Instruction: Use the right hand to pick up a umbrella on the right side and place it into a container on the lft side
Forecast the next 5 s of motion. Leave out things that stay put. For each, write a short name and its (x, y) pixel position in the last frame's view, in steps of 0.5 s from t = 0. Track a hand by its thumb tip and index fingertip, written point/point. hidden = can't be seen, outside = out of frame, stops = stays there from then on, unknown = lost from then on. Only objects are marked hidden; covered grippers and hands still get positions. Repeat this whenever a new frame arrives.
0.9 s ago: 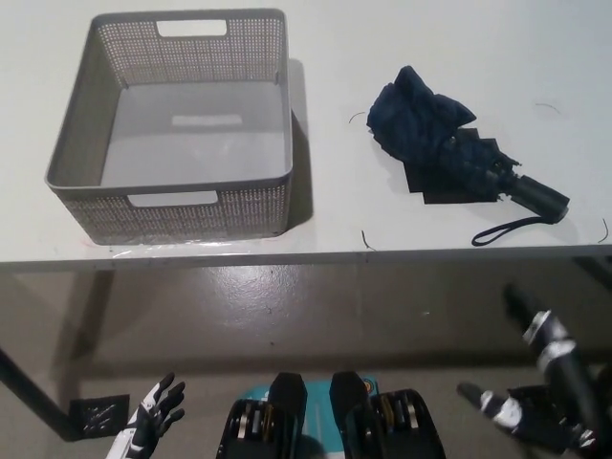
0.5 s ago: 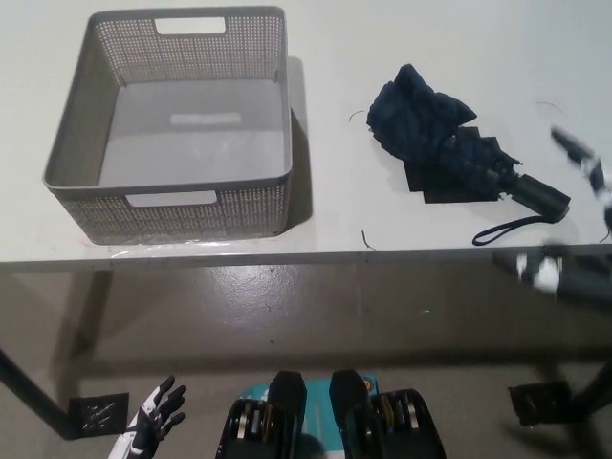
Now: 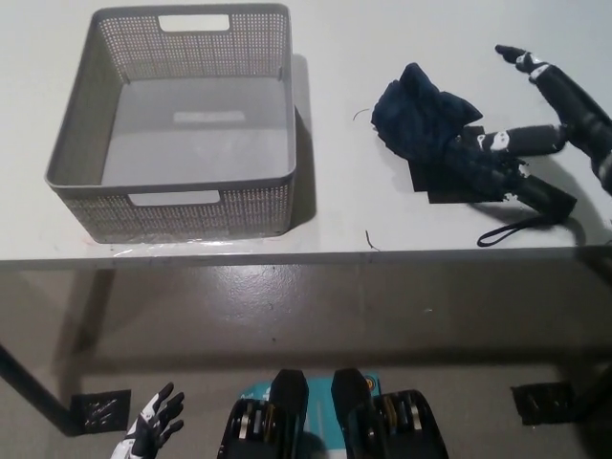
navy folded umbrella: (459, 148) (459, 148) (459, 148) (461, 153) (475, 136) (439, 51) hidden (175, 63) (218, 131) (202, 146) (202, 146)
left robot hand: (171, 384)/(183, 394) (174, 390)/(184, 400) (179, 391)/(189, 401) (179, 391)/(190, 401) (177, 394)/(189, 404) (177, 394)/(188, 405) (179, 393)/(190, 404) (184, 394)/(195, 404) (193, 382)/(204, 392) stops
right robot hand: (461, 142)/(496, 48) (452, 140)/(486, 63) (431, 183)/(472, 120) (439, 190)/(472, 141) (467, 159)/(489, 121) (418, 72)/(443, 27) outside (175, 95)/(190, 41) (181, 106)/(214, 36) (195, 70)/(251, 0) (266, 81)/(317, 0)

